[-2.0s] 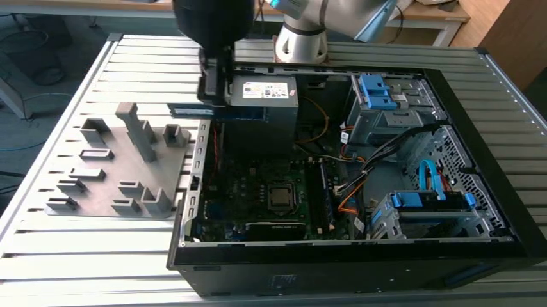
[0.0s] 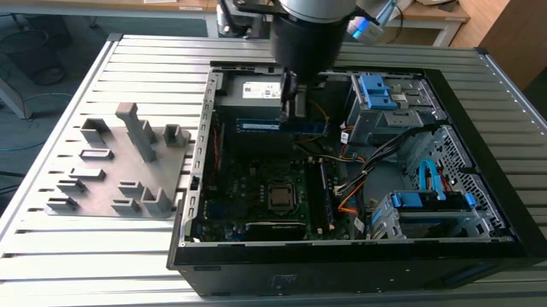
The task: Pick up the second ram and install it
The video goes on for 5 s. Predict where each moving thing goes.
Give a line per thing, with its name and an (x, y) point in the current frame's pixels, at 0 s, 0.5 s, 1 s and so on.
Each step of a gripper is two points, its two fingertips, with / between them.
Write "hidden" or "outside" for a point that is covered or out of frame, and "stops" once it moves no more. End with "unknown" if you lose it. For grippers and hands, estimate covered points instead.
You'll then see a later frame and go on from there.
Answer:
blue RAM stick: (283, 127) (296, 130) (309, 133) (320, 136) (328, 138) (324, 144) (321, 151) (320, 161) (322, 174) (323, 182) (323, 186)
gripper: (285, 125)/(285, 127) (299, 129)/(299, 131) (312, 131)/(312, 133) (325, 134)/(325, 136) (332, 137)/(332, 139) (328, 142)/(328, 143) (325, 149)/(325, 151) (325, 159)/(325, 161) (326, 172)/(327, 175) (328, 184)/(328, 186) (327, 184)/(327, 186)

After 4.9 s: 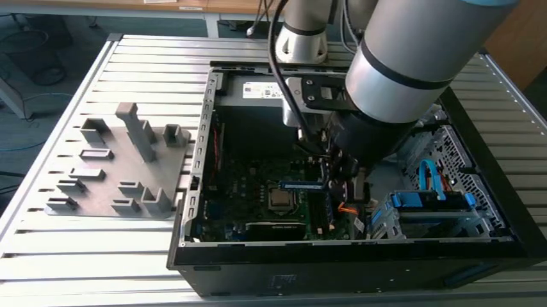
blue RAM stick: (324, 187) (321, 185) (318, 184) (314, 183) stops
gripper: (328, 185)/(328, 187) (324, 182)/(325, 185) (318, 181)/(318, 183) stops

